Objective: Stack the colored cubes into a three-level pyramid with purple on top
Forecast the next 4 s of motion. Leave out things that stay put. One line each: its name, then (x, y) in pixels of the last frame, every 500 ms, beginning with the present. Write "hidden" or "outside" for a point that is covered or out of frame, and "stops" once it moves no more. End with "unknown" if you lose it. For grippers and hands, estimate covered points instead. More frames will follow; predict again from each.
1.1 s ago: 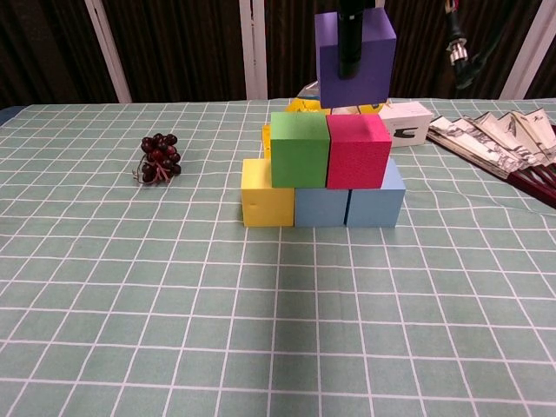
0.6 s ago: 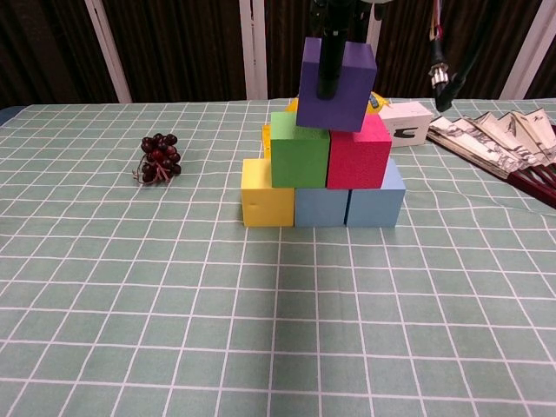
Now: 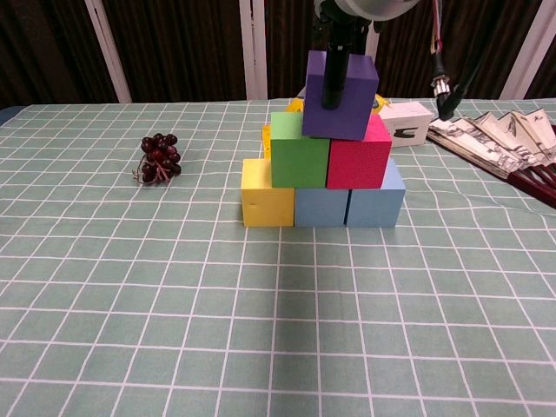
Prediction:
robot's right hand: (336, 86) (334, 82) (336, 84) (337, 87) (337, 87) (337, 90) (326, 80) (322, 66) (363, 62)

